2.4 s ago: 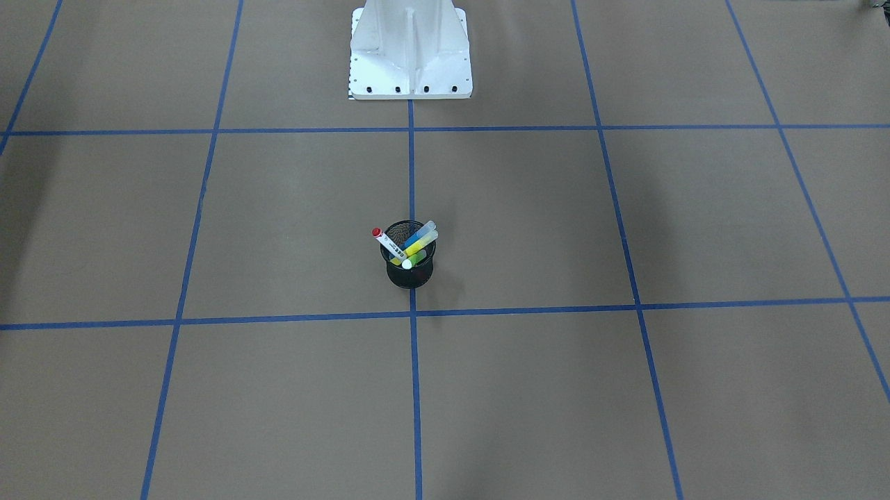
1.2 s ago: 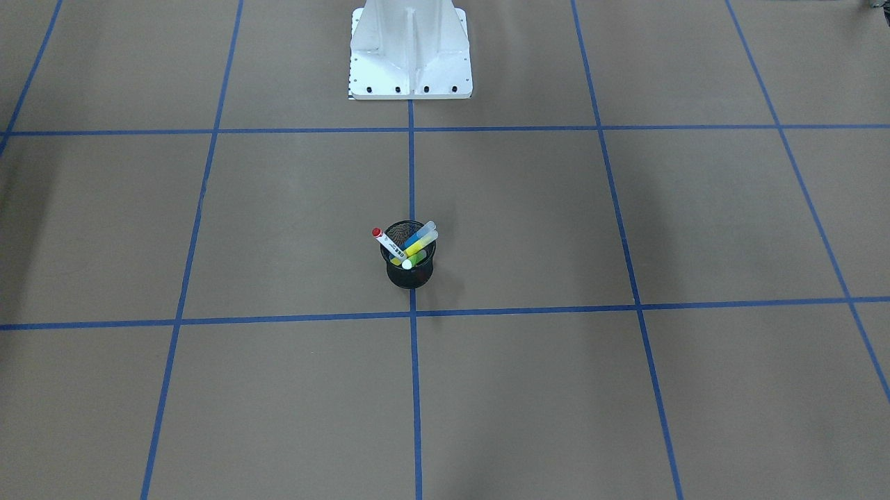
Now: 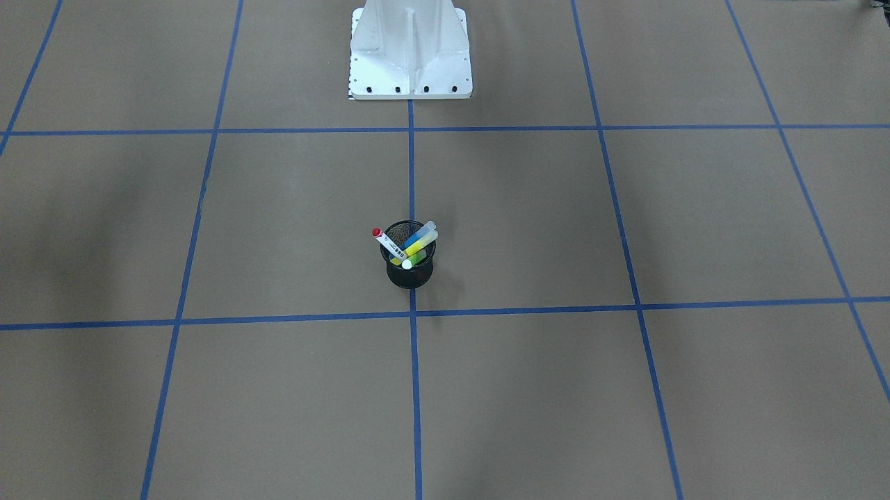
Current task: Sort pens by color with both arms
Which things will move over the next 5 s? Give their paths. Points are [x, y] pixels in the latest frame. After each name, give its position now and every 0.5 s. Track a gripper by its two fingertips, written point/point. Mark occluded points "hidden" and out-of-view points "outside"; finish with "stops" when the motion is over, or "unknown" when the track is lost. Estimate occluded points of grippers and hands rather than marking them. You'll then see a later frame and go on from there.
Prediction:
robot's left gripper: outside outside/[885, 283] outside/[887, 273] outside/[887, 268] outside/[876, 247] outside/[852, 230] [860, 227]/[802, 232] [850, 227]/[793, 232] [845, 223]/[787, 227] [797, 221]/[742, 225] [753, 221]/[701, 226]
robot's right gripper: outside [145, 313]/[72, 326] [296, 255]/[240, 292] [372, 206]/[332, 249] [413, 179]/[384, 216] [422, 202]/[396, 233] [430, 222]/[406, 250] [439, 219]/[415, 246] [437, 217]/[415, 242] [437, 223]/[419, 242] [435, 227]/[419, 245]

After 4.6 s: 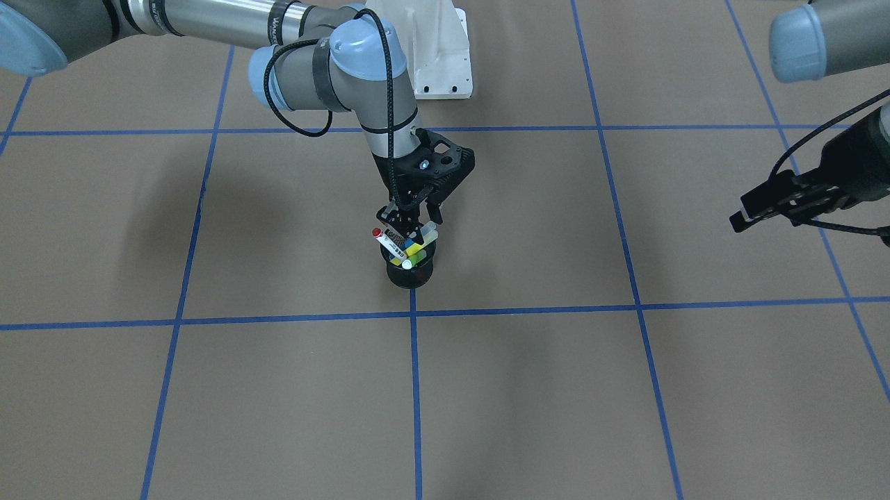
blue pen: [413, 240] [412, 241] [410, 242] [407, 242] [398, 235] [390, 229] [337, 240] [268, 256] [219, 272] [227, 287] [236, 302]
robot's left gripper: [788, 221]/[734, 226] [749, 221]/[697, 226] [733, 220]/[681, 225] [725, 218]/[672, 224] [698, 214]/[647, 222] [671, 213]/[619, 225] [632, 205]/[582, 222] [576, 194]/[531, 222] [484, 197]/[447, 230] [416, 201]/[386, 235] [389, 223]/[366, 259]
robot's right gripper: [436, 224]/[420, 243] [435, 227]/[419, 245] [433, 228]/[416, 246] [427, 235]/[419, 244] [422, 239]/[415, 246] [403, 226]/[396, 234] [398, 214]/[390, 223] [320, 244]/[308, 253] [203, 284]/[191, 285] [183, 331]/[172, 329] [226, 332]/[215, 331]

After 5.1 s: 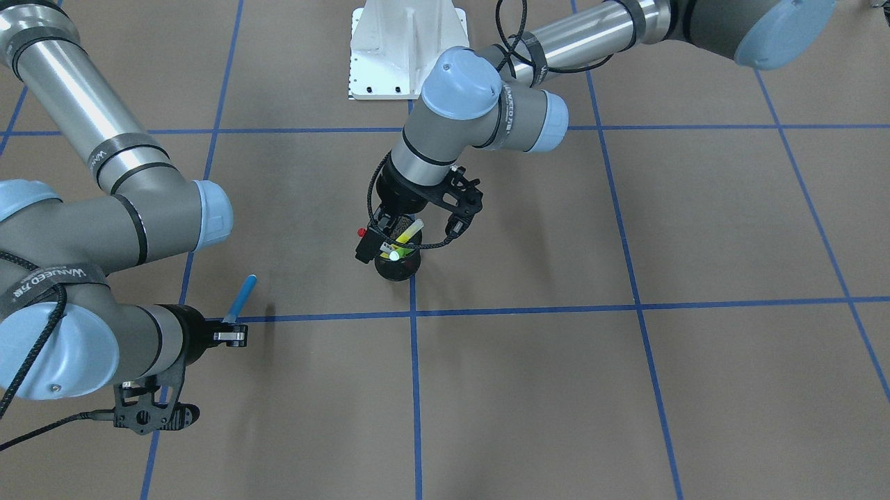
black mesh pen cup: [396, 249] [396, 249] [396, 249] [396, 249] [396, 249] [394, 256] [392, 265] [390, 273] stops
red and white marker: [384, 246] [384, 246] [384, 246] [384, 246] [384, 246] [382, 249] [380, 253] [379, 256] [340, 254] [298, 254] [295, 271]
green highlighter: [403, 251] [403, 251] [403, 251] [403, 251] [403, 251] [402, 258] [402, 265] [401, 272] [399, 276] stops
yellow highlighter: [403, 239] [403, 239] [403, 239] [403, 239] [403, 239] [402, 246] [401, 254] [399, 262] stops
robot's left gripper: [384, 224]/[361, 259] [369, 217]/[349, 249] [364, 218]/[348, 244] [366, 226]/[353, 248] [373, 231]/[361, 251] [370, 235]/[363, 247] [367, 236]/[363, 243] [360, 227]/[355, 235] [306, 198]/[299, 205] [281, 212]/[270, 215] [272, 247]/[259, 248]
robot's right gripper: [233, 331]/[222, 331] [246, 324]/[235, 323] [250, 319]/[240, 319] [257, 321]/[230, 320] [186, 349]/[128, 341] [33, 371]/outside outside outside outside outside outside

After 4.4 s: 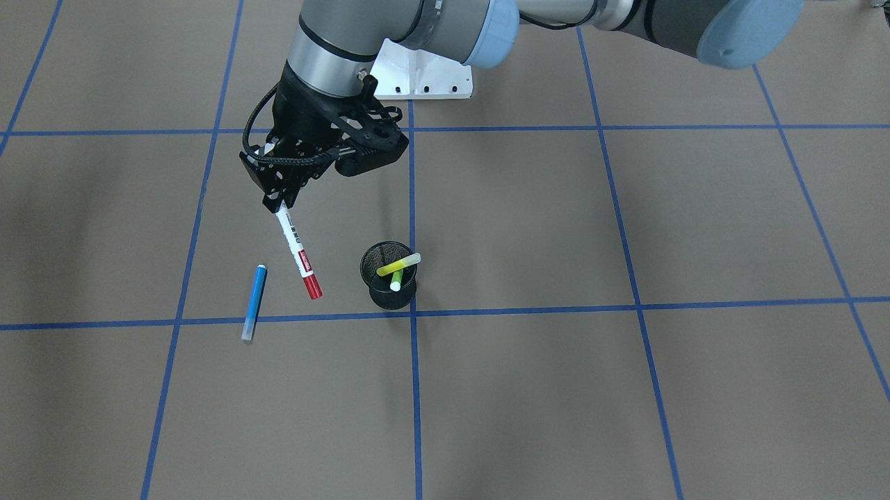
red and white marker: [299, 251] [295, 268] [292, 286] [292, 301] [303, 313] [311, 321] stops
robot's left gripper: [283, 206]/[272, 209] [272, 244]/[260, 245] [282, 260]/[270, 259] [299, 272]/[288, 271] [309, 281]/[297, 280] [320, 271]/[265, 262] [363, 271]/[301, 261] [486, 276]/[428, 273] [552, 262]/[499, 257] [585, 252]/[535, 248] [605, 259]/[554, 257]
robot's right gripper: outside outside outside outside outside outside outside outside [110, 300]/[64, 266] [279, 261]/[240, 224] [319, 276]/[287, 229]

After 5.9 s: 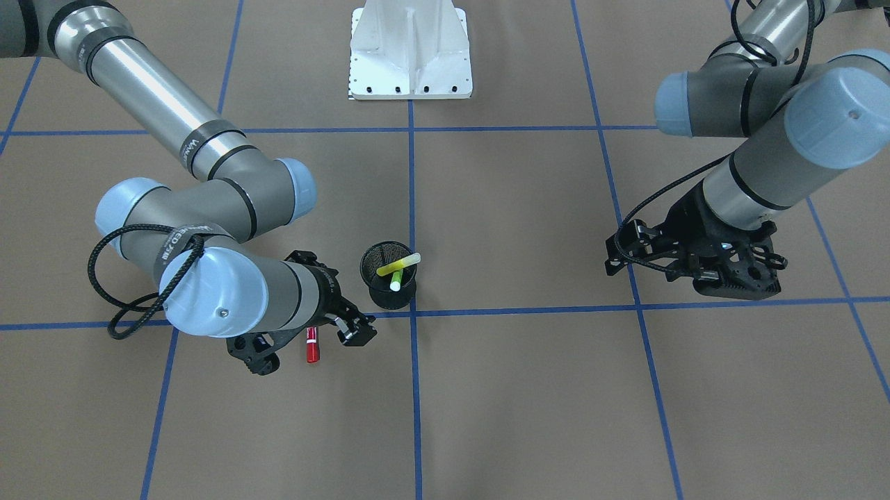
robot's left gripper: [663, 277]/[608, 271] [679, 274]/[624, 265] [680, 269]/[625, 259] [681, 265]/[626, 255] stops
robot's right gripper: [369, 321]/[334, 279] [398, 298]/[365, 262] [405, 286]/[375, 256] [403, 284]/[379, 260] [395, 295]/[369, 269] [392, 294]/[370, 275] [392, 292]/[372, 274] [390, 290]/[374, 275] [386, 288]/[374, 277] stops

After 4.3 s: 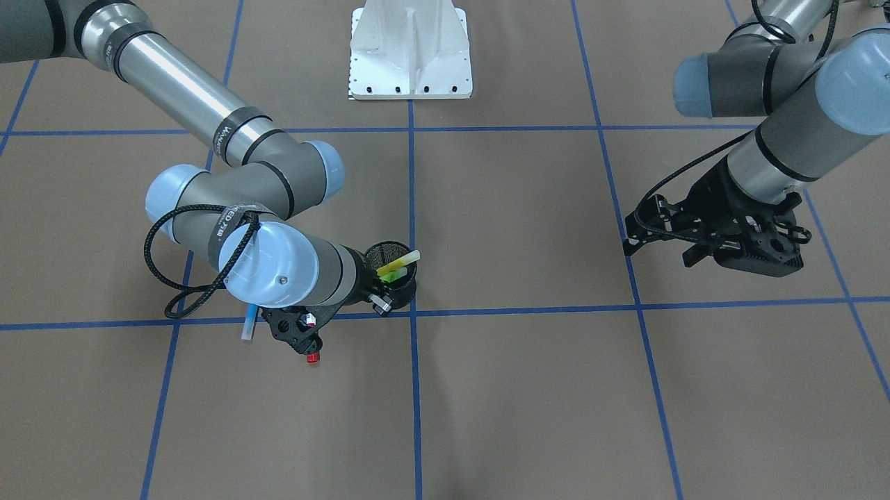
green highlighter: [389, 278] [386, 281] [382, 285] [368, 291] [318, 307] [267, 324] [273, 320] [297, 310] [317, 306] [325, 321] [332, 336]
robot's left gripper: [682, 262]/[626, 251] [683, 261]/[627, 250] [684, 254]/[628, 243] [679, 251]/[624, 242] [620, 261]/[564, 260] [541, 274]/[485, 281] [495, 283]/[443, 296] [456, 277]/[407, 293] [442, 270]/[396, 284] [429, 267]/[394, 277] [419, 269]/[398, 275]
robot's right gripper: [384, 287]/[374, 278] [384, 285]/[376, 279] [383, 286]/[375, 279] [359, 296]/[351, 287] [309, 307]/[301, 297] [244, 337]/[236, 329] [235, 342]/[225, 337] [282, 325]/[271, 322] [317, 309]/[306, 307] [329, 300]/[318, 300] [336, 299]/[308, 300]

